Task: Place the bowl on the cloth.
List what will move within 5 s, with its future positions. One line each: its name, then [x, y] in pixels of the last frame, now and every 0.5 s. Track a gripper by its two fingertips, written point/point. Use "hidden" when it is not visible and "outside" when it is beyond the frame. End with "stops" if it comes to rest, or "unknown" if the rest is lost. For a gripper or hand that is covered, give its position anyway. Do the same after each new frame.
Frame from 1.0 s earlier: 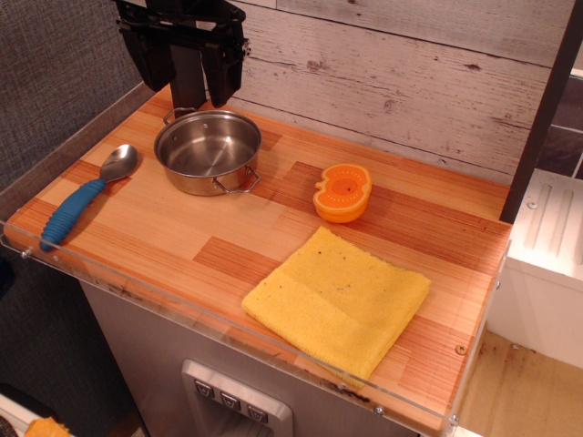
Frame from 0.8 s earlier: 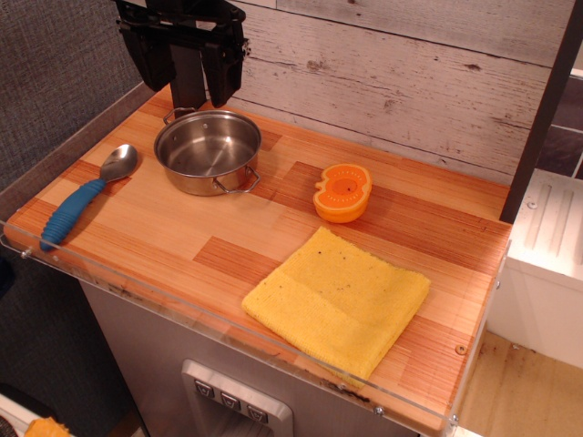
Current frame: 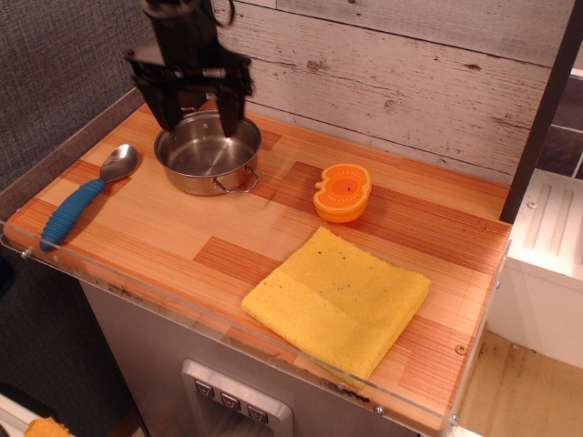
small steel pot: [208, 152] [208, 152] [209, 152] [207, 134] [257, 121] [309, 188] [343, 252] [336, 260] [329, 269] [342, 294] [344, 299]
black robot gripper: [169, 129]/[229, 136] [219, 156]/[271, 165] [244, 162]/[271, 172] [247, 138]/[261, 142] [301, 127]/[311, 130] [359, 204]/[373, 209] [394, 275]/[410, 281] [386, 283]/[402, 290] [378, 291]/[394, 298] [355, 282]/[407, 305] [282, 177]/[365, 181]

